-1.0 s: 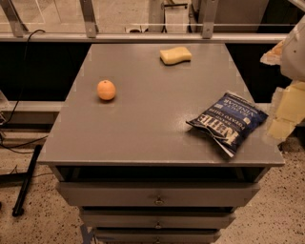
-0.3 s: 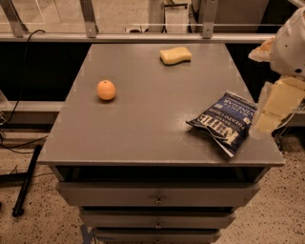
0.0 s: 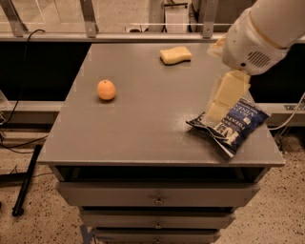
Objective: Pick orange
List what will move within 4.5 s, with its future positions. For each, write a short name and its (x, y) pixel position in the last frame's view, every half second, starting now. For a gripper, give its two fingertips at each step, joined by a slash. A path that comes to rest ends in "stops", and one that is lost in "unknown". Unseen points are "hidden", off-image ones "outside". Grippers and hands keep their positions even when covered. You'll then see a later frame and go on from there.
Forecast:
orange: (106, 90) (106, 90) (106, 90) (106, 90) (106, 90) (106, 90) (103, 91) (111, 81) (122, 69) (129, 63)
robot gripper: (209, 123)/(209, 51) (157, 110)/(163, 45) (122, 106)/(133, 50) (108, 109)/(121, 60) (94, 112)/(110, 70) (94, 109)/(106, 78) (95, 100)/(102, 84) (101, 89)/(109, 74) (112, 77)/(120, 61) (120, 71)/(127, 55)

